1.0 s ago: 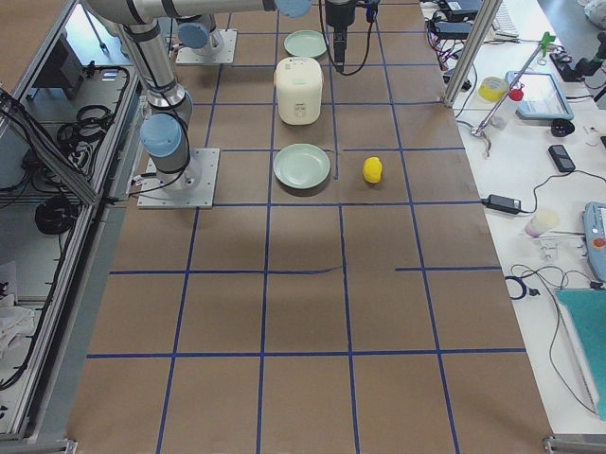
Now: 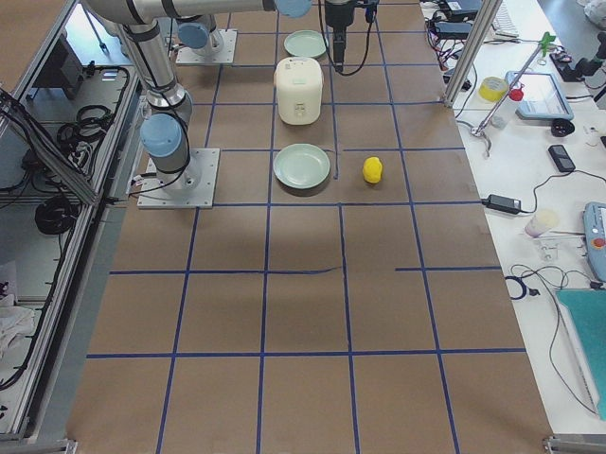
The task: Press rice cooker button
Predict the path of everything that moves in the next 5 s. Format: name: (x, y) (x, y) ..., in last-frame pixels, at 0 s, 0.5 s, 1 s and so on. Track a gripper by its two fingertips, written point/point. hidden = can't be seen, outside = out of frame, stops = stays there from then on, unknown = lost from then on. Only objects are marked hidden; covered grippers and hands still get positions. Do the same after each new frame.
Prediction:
black robot gripper: (339, 72)/(339, 70) (331, 73)/(331, 71) (320, 75)/(320, 73) (309, 77)/(309, 75) (304, 79)/(304, 77) (302, 80)/(302, 78) (299, 81)/(299, 79) (298, 82)/(298, 80) (310, 79)/(310, 78) (322, 76)/(322, 75) (331, 75)/(331, 73)

